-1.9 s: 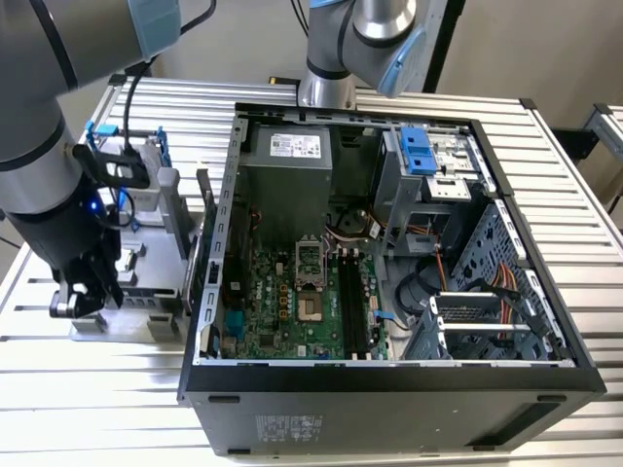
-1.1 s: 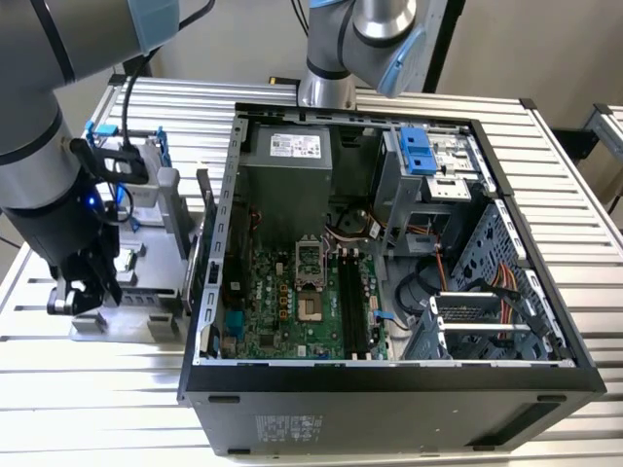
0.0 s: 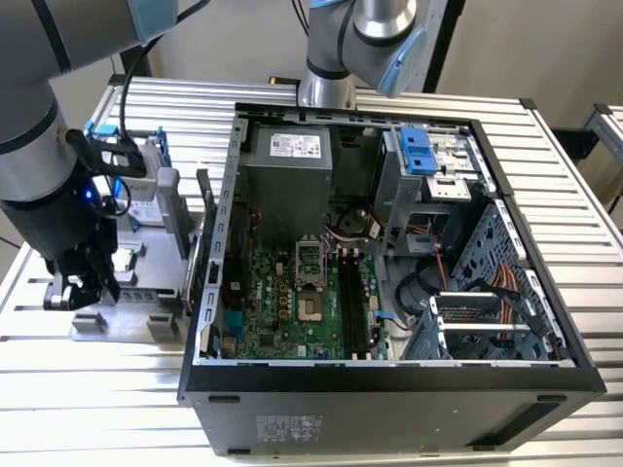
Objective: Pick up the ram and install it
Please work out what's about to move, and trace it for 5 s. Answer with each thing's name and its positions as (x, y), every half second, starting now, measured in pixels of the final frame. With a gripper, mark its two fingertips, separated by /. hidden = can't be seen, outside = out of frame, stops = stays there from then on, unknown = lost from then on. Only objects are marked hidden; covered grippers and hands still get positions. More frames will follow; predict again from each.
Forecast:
RAM stick: (114, 298) (113, 296) (112, 294) (111, 293) (110, 291) (109, 288) (108, 287) (107, 285) (106, 283) stops
black robot gripper: (109, 301)/(115, 295) (108, 299)/(114, 293) (107, 297)/(113, 291) (106, 296)/(113, 290) (105, 294)/(112, 288) (104, 291)/(110, 286) (103, 290)/(109, 284) (102, 288)/(109, 282) (100, 286)/(107, 280) stops

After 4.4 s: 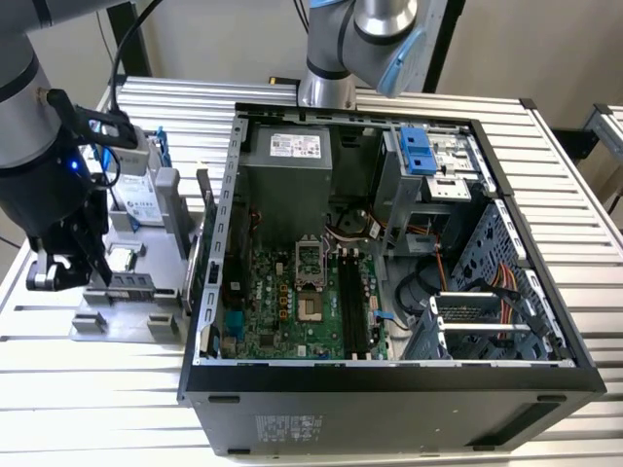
RAM stick: (105, 281) (104, 280) (103, 278) (101, 276) (101, 274) (100, 272) (98, 269) (97, 267) (95, 265) stops
black robot gripper: (99, 284)/(107, 278) (99, 283)/(106, 277) (97, 281)/(105, 275) (96, 279)/(103, 273) (95, 277)/(103, 271) (94, 275)/(101, 269) (92, 271)/(100, 267) (91, 270)/(99, 265) (90, 268)/(97, 263) stops

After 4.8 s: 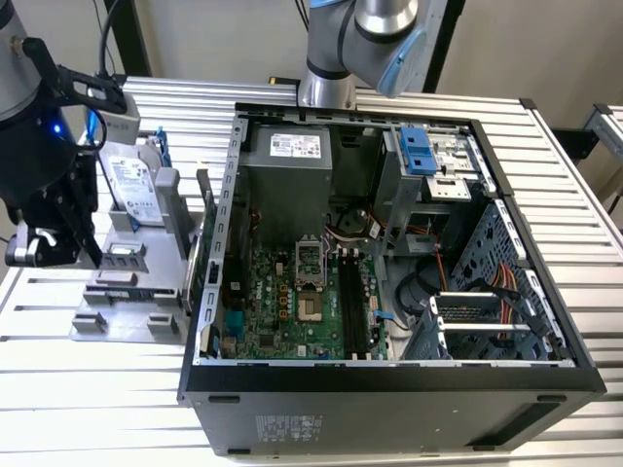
RAM stick: (94, 262) (93, 260) (92, 259) (92, 257) (91, 255) (89, 254) (88, 252) (87, 251) (86, 250) stops
black robot gripper: (89, 265)/(96, 260) (88, 263)/(95, 258) (87, 261)/(94, 257) (86, 260)/(94, 255) (85, 258)/(92, 253) (83, 257)/(91, 252) (82, 255)/(91, 250) (82, 254)/(89, 249) (80, 252)/(88, 248) stops

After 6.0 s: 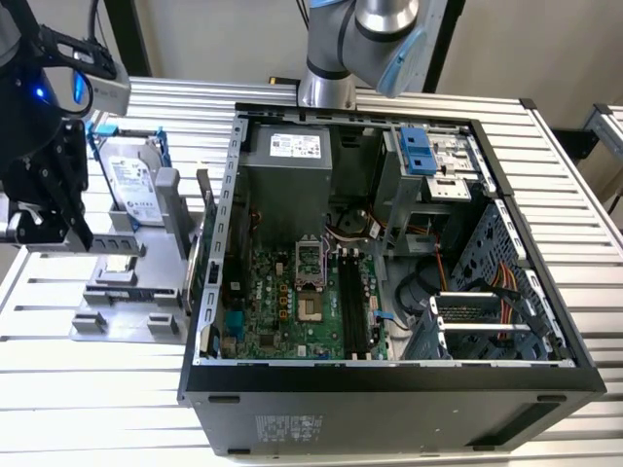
RAM stick: (83, 243) (81, 242) (80, 240) (79, 239) (78, 238) (77, 236) (76, 234) (75, 233) (74, 232) stops
black robot gripper: (77, 246)/(86, 241) (75, 245)/(84, 240) (74, 243)/(84, 238) (73, 242)/(83, 237) (73, 241)/(82, 236) (71, 239)/(81, 234) (70, 237)/(80, 232) (69, 236)/(79, 231) (68, 235)/(78, 230) stops

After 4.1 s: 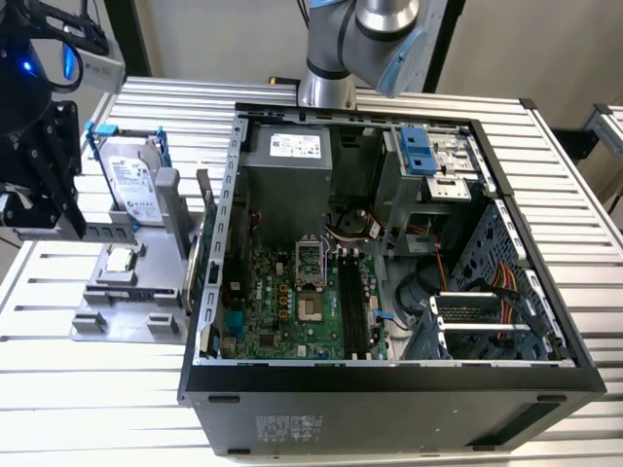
RAM stick: (74, 232) (73, 230) (72, 228) (72, 227) (71, 225) (71, 223) (70, 223) (69, 221) (68, 218) (66, 215) (64, 211)
black robot gripper: (68, 234)/(78, 230) (68, 233)/(77, 228) (66, 231)/(76, 226) (66, 230)/(76, 225) (65, 228)/(75, 223) (64, 226)/(74, 221) (63, 225)/(74, 221) (63, 224)/(73, 219) (61, 221)/(71, 217) (59, 217)/(69, 213) (57, 214)/(67, 209)

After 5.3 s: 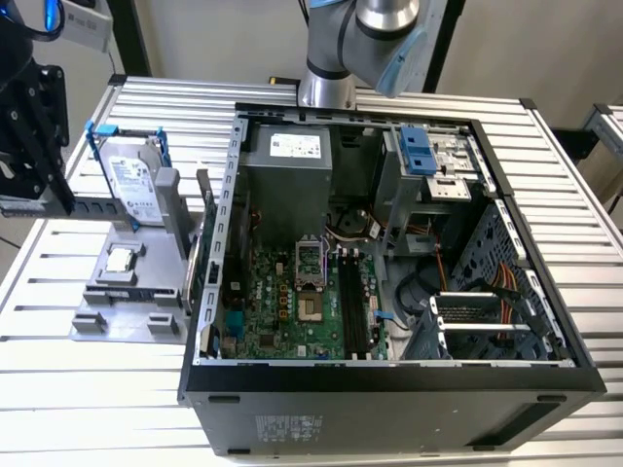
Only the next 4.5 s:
RAM stick: (62, 208) (61, 205) (60, 202) (60, 199) (60, 198) (61, 198) (61, 197) (66, 197) (70, 197) (73, 197)
black robot gripper: (56, 211)/(66, 206) (55, 208)/(65, 203) (54, 205)/(64, 200) (53, 202)/(63, 197) (53, 201)/(64, 196) (54, 201)/(65, 196) (55, 200)/(65, 196) (59, 200)/(70, 196) (64, 200)/(74, 195) (68, 200)/(77, 195)

